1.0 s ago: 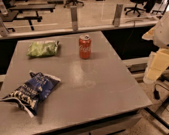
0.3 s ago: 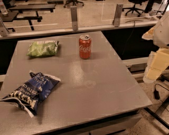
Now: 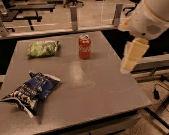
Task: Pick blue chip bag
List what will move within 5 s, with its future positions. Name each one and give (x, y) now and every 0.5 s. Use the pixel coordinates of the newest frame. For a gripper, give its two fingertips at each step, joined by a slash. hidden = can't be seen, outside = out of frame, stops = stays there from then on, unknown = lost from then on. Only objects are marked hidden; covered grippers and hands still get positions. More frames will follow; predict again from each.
blue chip bag: (32, 92) (32, 92) (32, 92) (32, 92) (32, 92) (32, 92) (32, 92) (31, 88) (32, 81) (30, 68) (26, 58)
robot gripper with yellow fingers: (124, 72)/(119, 28) (101, 72)/(92, 27) (77, 82)/(59, 37) (60, 94)/(40, 52) (52, 101)/(27, 65) (48, 102)/(24, 73) (44, 101)/(24, 80) (38, 92)/(28, 80) (39, 82)/(31, 74) (37, 68)/(30, 60) (35, 59)/(28, 50)

